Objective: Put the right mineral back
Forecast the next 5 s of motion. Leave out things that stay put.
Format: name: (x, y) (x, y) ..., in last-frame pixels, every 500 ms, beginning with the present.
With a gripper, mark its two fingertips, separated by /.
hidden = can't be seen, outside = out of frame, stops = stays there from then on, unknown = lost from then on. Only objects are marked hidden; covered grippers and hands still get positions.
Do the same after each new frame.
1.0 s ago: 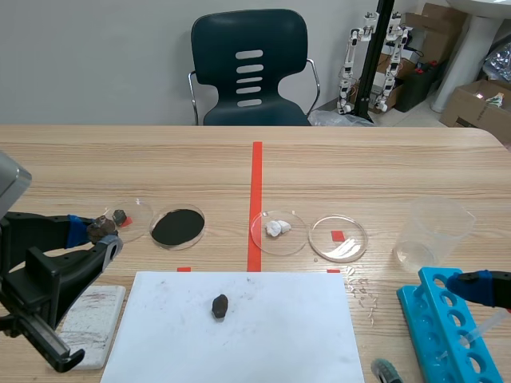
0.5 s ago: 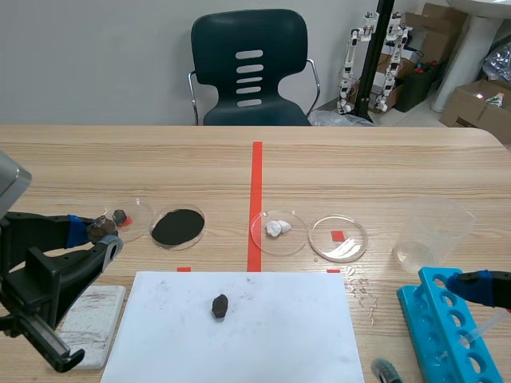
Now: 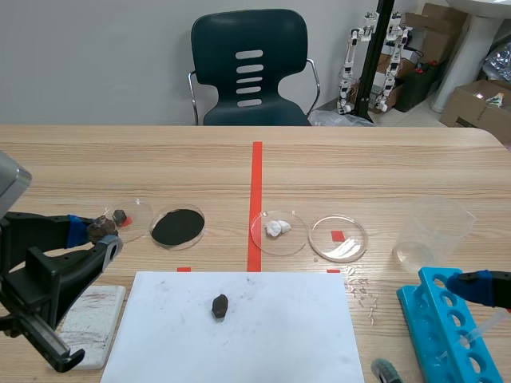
brown-black mineral chunk: (102, 229) (102, 229) (180, 238) (219, 265) hidden hidden hidden hidden hidden (296, 294) (296, 294)
robot's left gripper: (99, 231)/(109, 239) (99, 231)/(109, 239) (178, 235)/(189, 242) (243, 285)/(254, 289) (306, 292)/(317, 297) (290, 297)/(299, 301) (289, 294)/(305, 301) (270, 257)/(332, 283) (204, 223)/(271, 251) (104, 216)/(170, 250) (95, 218)/(161, 250)

